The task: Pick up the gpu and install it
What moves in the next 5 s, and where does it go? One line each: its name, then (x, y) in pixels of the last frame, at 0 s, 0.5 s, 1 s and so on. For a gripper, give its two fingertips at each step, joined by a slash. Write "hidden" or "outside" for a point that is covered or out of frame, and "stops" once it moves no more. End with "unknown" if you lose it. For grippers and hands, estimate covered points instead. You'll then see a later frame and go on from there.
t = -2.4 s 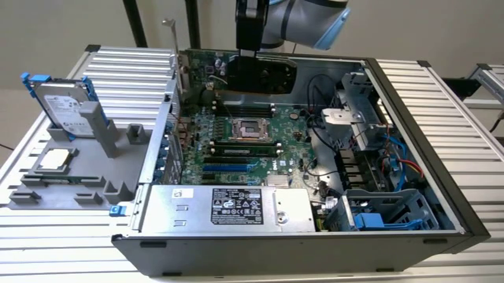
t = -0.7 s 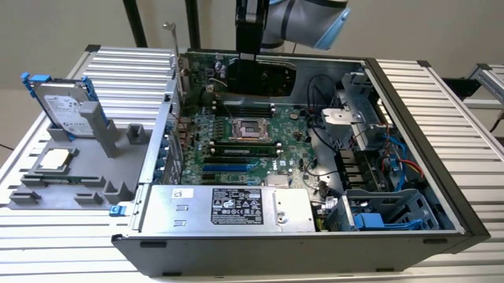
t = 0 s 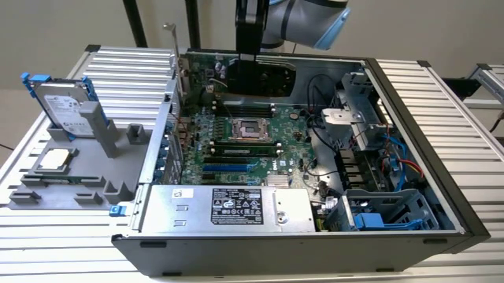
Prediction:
gripper: (246, 68)/(246, 68) (246, 69)/(246, 69) (246, 71)/(246, 71) (246, 72)/(246, 72) (246, 73)/(246, 73) (246, 74)/(246, 74) (246, 75)/(246, 75) stops

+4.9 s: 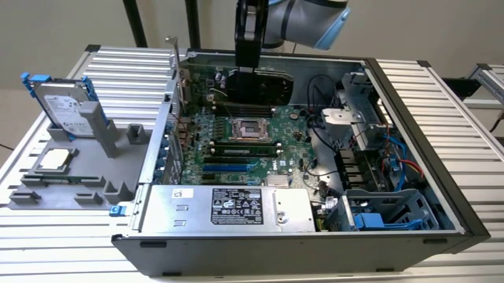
graphics card with black fan: (238, 86) (238, 87) (238, 88) (238, 89) (238, 90) (240, 91) (242, 92) stops
gripper: (245, 78)/(245, 78) (245, 79)/(245, 79) (245, 80)/(245, 80) (245, 82)/(245, 82) (245, 84)/(245, 84) (248, 85)/(248, 85) (251, 85)/(251, 85) stops

